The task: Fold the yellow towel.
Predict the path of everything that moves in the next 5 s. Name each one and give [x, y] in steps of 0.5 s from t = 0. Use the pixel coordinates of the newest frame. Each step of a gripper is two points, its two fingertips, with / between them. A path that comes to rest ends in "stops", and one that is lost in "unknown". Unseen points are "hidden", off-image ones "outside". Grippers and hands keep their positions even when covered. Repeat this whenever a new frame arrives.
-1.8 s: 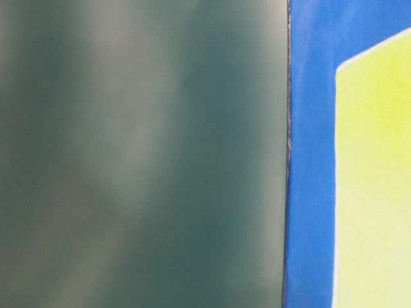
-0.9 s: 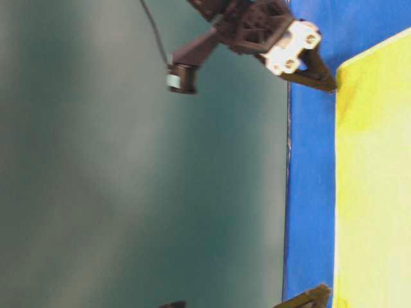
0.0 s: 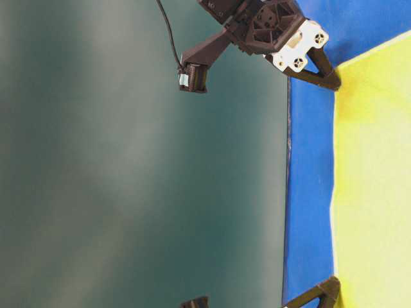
yellow towel: [375, 176] [365, 180] [369, 177] [391, 168] [399, 165] [401, 164] [401, 164] [401, 164] [401, 164] [401, 164] [382, 156]
right gripper: [339, 88]/[338, 86] [317, 90]/[316, 87] [323, 81]/[322, 79] [380, 55]/[379, 52] [410, 31]/[410, 27] [408, 38]/[407, 32] [383, 54]/[386, 47] [379, 58]/[383, 52] [408, 52]/[407, 48] [407, 53]/[407, 49] [353, 51]/[354, 48]
left gripper: [338, 280]/[335, 278] [316, 292]/[314, 289] [301, 291]/[298, 287] outside outside outside outside outside outside outside outside

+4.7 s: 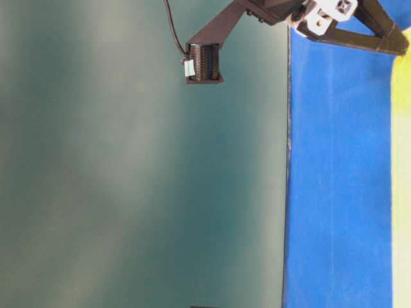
yellow towel: [401, 164] [370, 151] [336, 157] [302, 175] [309, 117] [318, 73] [341, 84] [363, 96] [365, 111] [368, 127] [368, 130]
right gripper: [407, 53]/[407, 49] [317, 49]/[318, 46] [260, 48]/[261, 45] [217, 81]/[217, 78] [201, 122]/[201, 119] [212, 107]/[213, 104] [241, 119]/[241, 115] [269, 130]/[269, 127] [273, 139]/[271, 138] [276, 148]/[272, 150] [244, 132]/[241, 131]
left gripper: outside outside outside [235, 267]/[228, 263] [231, 106]/[222, 101] [262, 34]/[254, 26] [335, 75]/[328, 69] [408, 116]/[401, 111] [410, 137]/[396, 127] [410, 158]/[389, 143] [331, 225]/[300, 203]

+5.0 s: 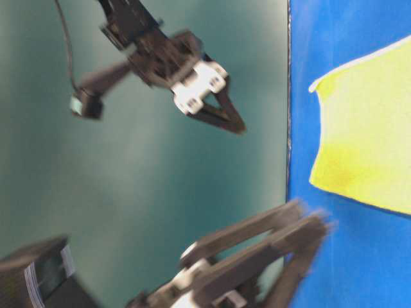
yellow towel: [368, 130] [368, 130] [368, 130] [368, 130] [368, 130] [368, 130] [369, 130] [367, 129] [357, 126] [362, 123] [382, 119]
right gripper: [244, 132]/[241, 132] [183, 51]/[185, 49] [194, 20]/[199, 17] [236, 47]/[240, 44] [278, 76]/[282, 71] [315, 94]/[318, 90] [330, 99]/[333, 94] [322, 95]/[324, 92] [299, 86]/[301, 83] [312, 75]/[314, 72] [363, 53]/[365, 49]
left gripper: [332, 225]/[301, 203] [198, 300]/[190, 279] [197, 306]/[191, 302] [232, 255]/[228, 251] [269, 203]/[265, 199] [306, 169]/[301, 164] [330, 174]/[327, 170] [320, 173]/[318, 171] [299, 169]/[296, 166] [324, 172]/[320, 169] [395, 182]/[389, 178]

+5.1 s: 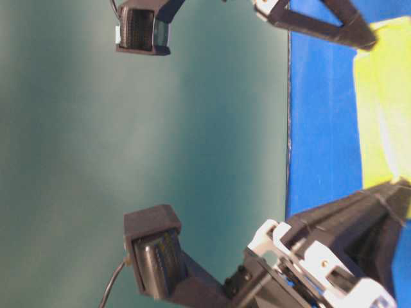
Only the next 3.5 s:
right gripper: [373, 48]/[375, 44] [406, 49]/[407, 45] [350, 49]/[352, 40] [272, 48]/[278, 32] [225, 48]/[232, 28] outside outside outside
left gripper: [409, 184]/[403, 180] [410, 194]/[409, 190] [367, 226]/[361, 212] [311, 265]/[299, 240] [277, 289]/[261, 257] outside outside outside

